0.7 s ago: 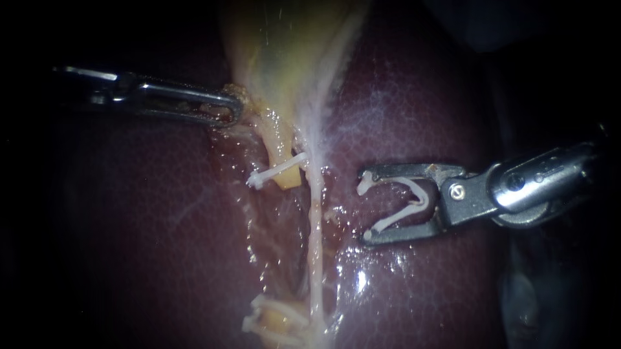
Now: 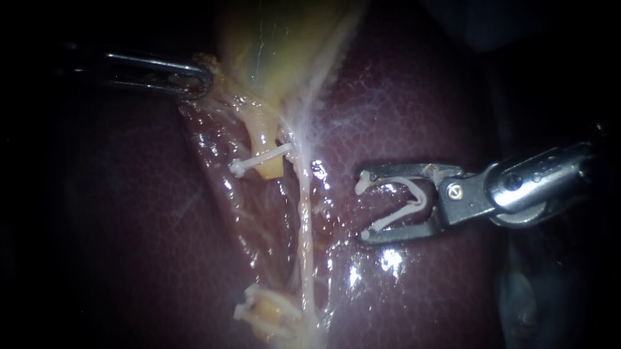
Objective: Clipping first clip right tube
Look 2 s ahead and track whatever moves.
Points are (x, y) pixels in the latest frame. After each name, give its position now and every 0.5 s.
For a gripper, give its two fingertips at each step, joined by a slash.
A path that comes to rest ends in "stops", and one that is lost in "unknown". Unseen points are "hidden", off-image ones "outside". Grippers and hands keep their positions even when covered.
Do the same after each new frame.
white surgical clip: (394, 203) (368, 222) (334, 243) (305, 268) (297, 283)
thin pale tube: (306, 229) (306, 229) (303, 229) (297, 232) (294, 238)
right gripper: (360, 172)/(361, 238) (337, 195)/(333, 255) (307, 220)/(301, 273) (278, 250)/(273, 302) (268, 267)/(266, 323)

